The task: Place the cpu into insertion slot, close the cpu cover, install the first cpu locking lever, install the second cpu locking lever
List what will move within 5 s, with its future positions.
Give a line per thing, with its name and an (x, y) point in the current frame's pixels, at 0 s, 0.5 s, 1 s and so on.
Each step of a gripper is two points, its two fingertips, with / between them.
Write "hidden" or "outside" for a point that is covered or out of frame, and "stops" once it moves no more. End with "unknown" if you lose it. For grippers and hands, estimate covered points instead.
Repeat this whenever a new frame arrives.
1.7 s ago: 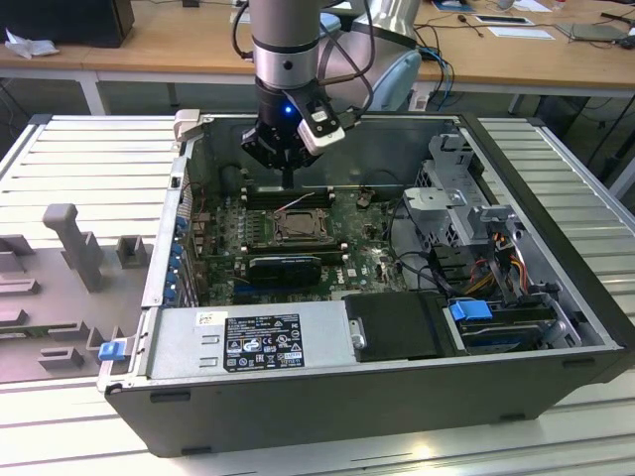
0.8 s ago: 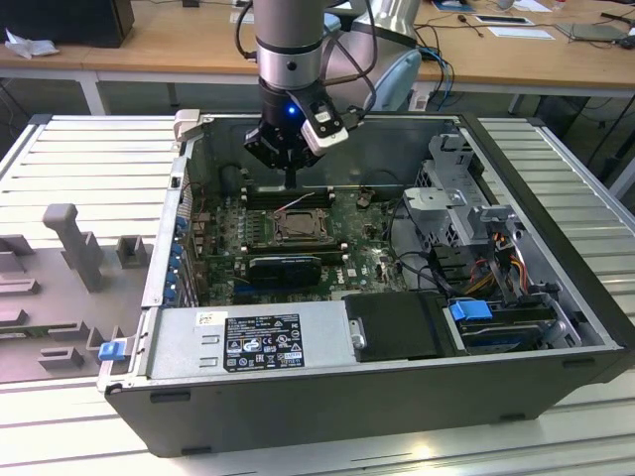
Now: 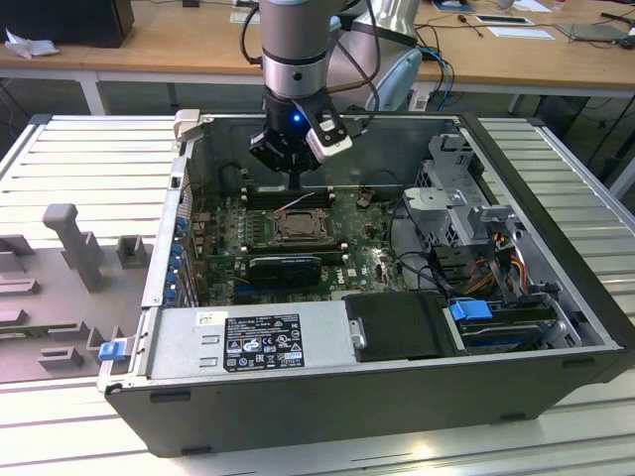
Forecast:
gripper: (295, 189)/(295, 189) (297, 194)/(297, 195) (298, 196)/(298, 196) (301, 197)/(301, 197) (304, 199)/(304, 199) (306, 202)/(306, 202) (307, 204)/(306, 204) (307, 208)/(307, 208) stops

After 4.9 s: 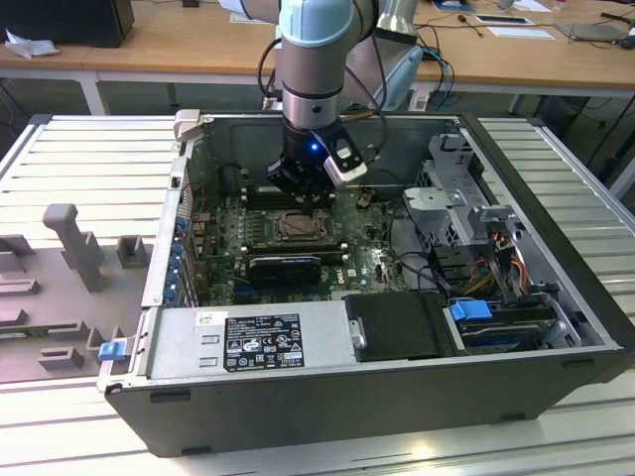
gripper: (308, 212)/(307, 212) (308, 206)/(308, 206) (308, 202)/(308, 202) (308, 203)/(308, 203) (309, 204)/(308, 204) (309, 205)/(308, 205) (309, 205)/(309, 205) (310, 193)/(310, 193) (311, 199)/(311, 199) (308, 207)/(307, 207) (307, 213)/(307, 213)

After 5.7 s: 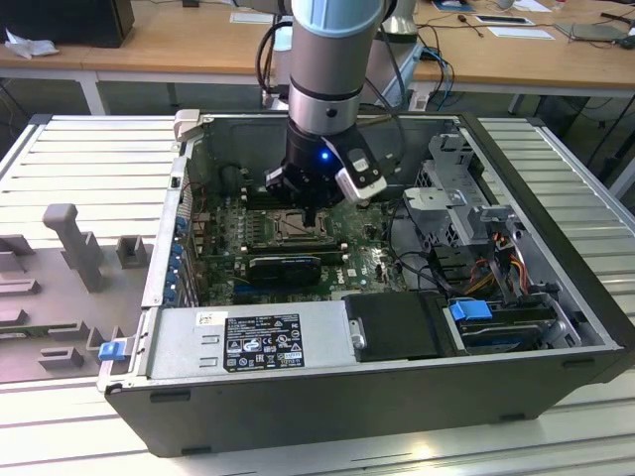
second metal CPU locking lever: (302, 230) (302, 230) (301, 231) (300, 234) (299, 238) stops
gripper: (309, 225)/(308, 225) (306, 229)/(305, 230) (298, 232)/(297, 232) (286, 235)/(285, 236) (283, 241)/(283, 241) (280, 240)/(280, 240) (277, 240)/(276, 240) (276, 242)/(276, 242) (274, 241)/(274, 241) (272, 240)/(271, 240) (272, 232)/(271, 232)

